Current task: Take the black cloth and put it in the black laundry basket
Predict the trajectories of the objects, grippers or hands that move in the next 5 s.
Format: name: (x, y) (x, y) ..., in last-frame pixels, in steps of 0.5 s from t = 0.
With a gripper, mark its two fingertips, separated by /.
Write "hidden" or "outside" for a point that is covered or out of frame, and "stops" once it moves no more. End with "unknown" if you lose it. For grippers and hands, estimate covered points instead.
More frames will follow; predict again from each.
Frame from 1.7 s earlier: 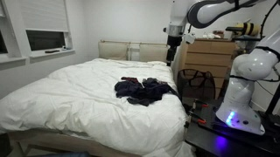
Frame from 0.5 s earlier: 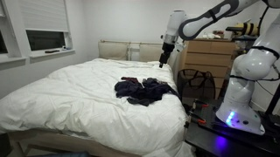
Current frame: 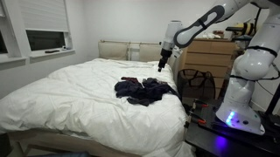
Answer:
black cloth: (151, 92) (151, 92) (151, 92) (151, 92) (151, 92) (151, 92) (151, 92) (151, 92) (150, 91) (150, 86) (154, 79)
gripper: (162, 68)/(159, 71) (162, 73)/(160, 77) (158, 77)/(155, 82) (153, 81)/(150, 85) (150, 85)/(148, 90) (150, 92)/(148, 96) (150, 93)/(148, 97) (149, 94)/(148, 95) (149, 89)/(149, 89) (152, 77)/(151, 77) (157, 64)/(156, 64)

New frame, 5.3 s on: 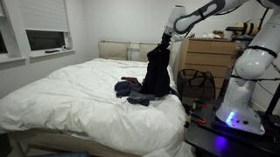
black cloth: (157, 74) (163, 67) (169, 60) (180, 57) (191, 54) (199, 53) (200, 56) (194, 65) (192, 75) (191, 93) (189, 106)
gripper: (161, 54)/(159, 54) (166, 41)/(165, 42) (174, 36)/(173, 36) (185, 32)/(183, 32) (198, 28)/(196, 28) (209, 26)/(207, 26) (207, 29)/(205, 29) (199, 43)/(198, 43) (197, 51)/(195, 50) (199, 50)/(192, 49) (194, 45)/(185, 44)

